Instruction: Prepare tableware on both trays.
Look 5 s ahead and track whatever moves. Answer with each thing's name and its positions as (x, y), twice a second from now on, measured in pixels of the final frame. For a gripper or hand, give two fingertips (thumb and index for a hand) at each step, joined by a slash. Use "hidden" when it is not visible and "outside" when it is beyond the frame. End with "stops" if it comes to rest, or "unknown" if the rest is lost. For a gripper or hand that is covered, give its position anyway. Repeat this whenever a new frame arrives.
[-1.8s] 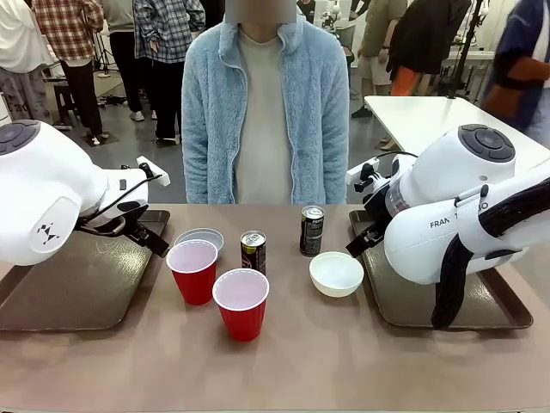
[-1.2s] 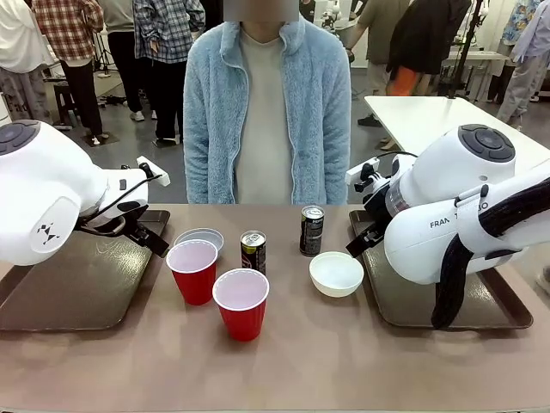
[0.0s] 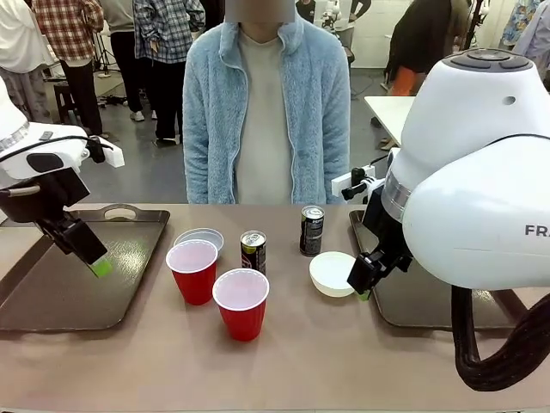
red plastic cup: (192, 272) (192, 272) (192, 272) (192, 272) (192, 272) (192, 272) (192, 272) (193, 272) (206, 228) (225, 155) (196, 153)
hand on the left: outside outside outside outside outside (205, 201)/(199, 209) (198, 190)/(188, 198) (212, 238)/(170, 261) (219, 203)/(185, 233) (225, 128)/(213, 168) (199, 130)/(185, 162)
robot's left gripper: (105, 271)/(77, 251) (108, 270)/(82, 259) (54, 225)/(47, 247) outside outside stops
robot's right gripper: (401, 269)/(363, 295) (408, 265)/(371, 281) (454, 241)/(442, 227) (500, 277)/(501, 254) (532, 290)/(537, 265) (533, 292)/(537, 267) (533, 293)/(536, 268) (532, 279)/(529, 252) (499, 214)/(462, 182) (406, 220)/(363, 204) (409, 216)/(366, 199)

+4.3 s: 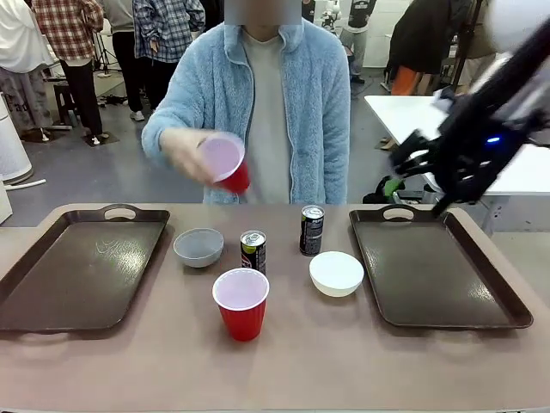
red plastic cup: (224, 163) (227, 143) (101, 194) (68, 217) stops
black soda can: (312, 231) (312, 231) (312, 231) (312, 231) (312, 231) (312, 231) (312, 231) (312, 231) (312, 231) (312, 231) (329, 214)
white bowl: (336, 274) (336, 274) (336, 274) (336, 274) (336, 274) (336, 274) (335, 274) (329, 274) (329, 277) (394, 249) (427, 256)
hand on the left: (225, 135)/(209, 176) (225, 116)/(220, 158) (119, 183)/(74, 186) (97, 199)/(36, 192) outside outside outside outside outside outside outside
hand on the right: outside outside outside outside outside outside outside (313, 200)/(320, 205) (302, 209)/(331, 217) (297, 234)/(314, 236) (313, 218)/(330, 217)
robot's right gripper: (433, 216)/(388, 195) (403, 218)/(361, 201) (410, 225)/(366, 209) (387, 264)/(342, 260) (378, 261)/(337, 262) (369, 266)/(330, 266) (363, 275)/(339, 276) (353, 277)/(348, 277) (356, 273)/(355, 273) (423, 249)/(421, 249) (464, 260)/(463, 260)

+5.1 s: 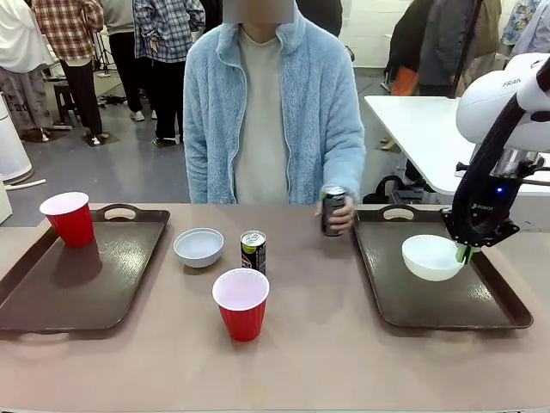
black soda can: (333, 211) (432, 222) (435, 231) stops
black soda can: (253, 256) (253, 256) (253, 256) (253, 256) (253, 256) (253, 256) (253, 256) (253, 256) (253, 256) (252, 251) (251, 245)
white bowl: (434, 257) (470, 316) (473, 320) (445, 293) (425, 278) stops
hand on the left: outside outside outside outside outside outside outside outside (226, 191)/(214, 204) (238, 202)/(222, 219) (257, 221)/(235, 245)
hand on the right: (316, 214)/(333, 213) (420, 231)/(446, 225) (417, 231)/(457, 225) outside outside outside outside outside outside outside outside
robot's left gripper: outside outside outside outside outside outside outside outside outside (4, 200)/outside (51, 203)/(22, 217)
robot's right gripper: (464, 262)/(462, 262) (509, 315)/(507, 314) (515, 322)/(513, 321) (481, 290)/(479, 289) (460, 284)/(445, 281) (469, 277)/(434, 270) (503, 248)/(453, 240) (509, 241)/(457, 234) (509, 243)/(456, 236) (519, 245)/(471, 229) outside/(533, 222)

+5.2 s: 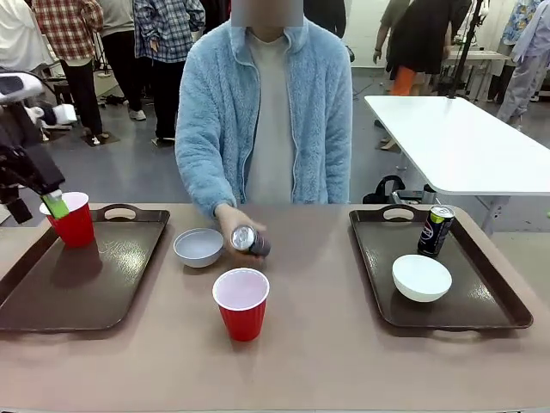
black soda can: (250, 242) (259, 95) (263, 96) (214, 182) (110, 215) (112, 228) stops
hand on the left: (265, 228)/(241, 255) (243, 93)/(276, 108) (249, 91)/(280, 108) (230, 170)/(212, 190) (125, 213)/(93, 216) (133, 227)/(93, 232) outside outside outside outside outside
robot's left gripper: (63, 218)/(31, 224) (114, 239)/(81, 232) (141, 243)/(110, 232) (136, 248)/(106, 235) (59, 270)/(34, 253) (57, 269)/(32, 253) (82, 259)/(52, 244) (154, 211)/(118, 201) (162, 207)/(126, 199) (187, 228)/(153, 222) (196, 242)/(164, 236)

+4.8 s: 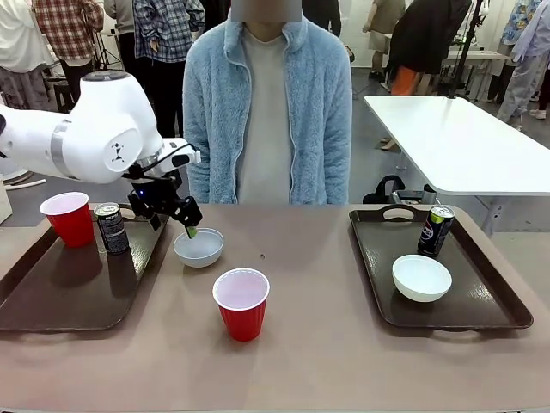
red plastic cup: (241, 304) (241, 304) (241, 304) (241, 304) (239, 304) (280, 237) (372, 213) (391, 227) stops
light grey bowl: (198, 248) (198, 248) (198, 248) (197, 247) (191, 245) (177, 230) (120, 220) (67, 237) (64, 250) (71, 260) (83, 277)
hand on the right: outside outside (313, 184)/(317, 191) (271, 233)/(300, 257) (239, 274)/(268, 311) (274, 217)/(298, 250) (350, 203)/(390, 221) (366, 223)/(410, 230) outside outside outside
robot's left gripper: (193, 235)/(160, 229) (195, 248)/(175, 244) (190, 246)/(178, 244) (179, 245)/(176, 245) (173, 241)/(171, 241) (162, 228)/(160, 228) (98, 211)/(96, 211) (36, 238)/(34, 238) (36, 239)/(35, 239) (48, 252)/(46, 252) (63, 272)/(61, 272)

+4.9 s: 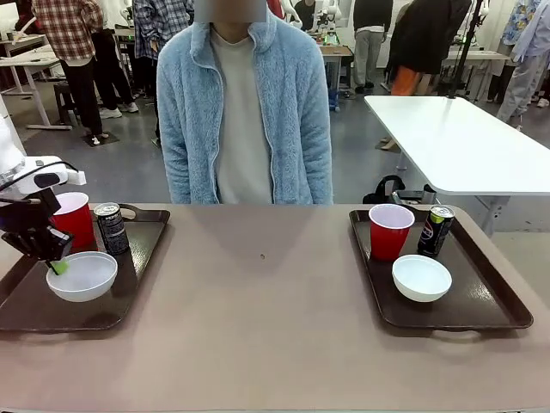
light grey bowl: (82, 276) (87, 282) (92, 282) stops
robot's left gripper: (60, 269)/(58, 268) (67, 278)/(66, 278) (88, 283)/(61, 278) (82, 272)/(55, 267) (61, 257)/(21, 247) (46, 246)/(3, 236) (47, 248)/(4, 238) (47, 248)/(4, 238) (48, 246)/(5, 237) (7, 193)/outside outside

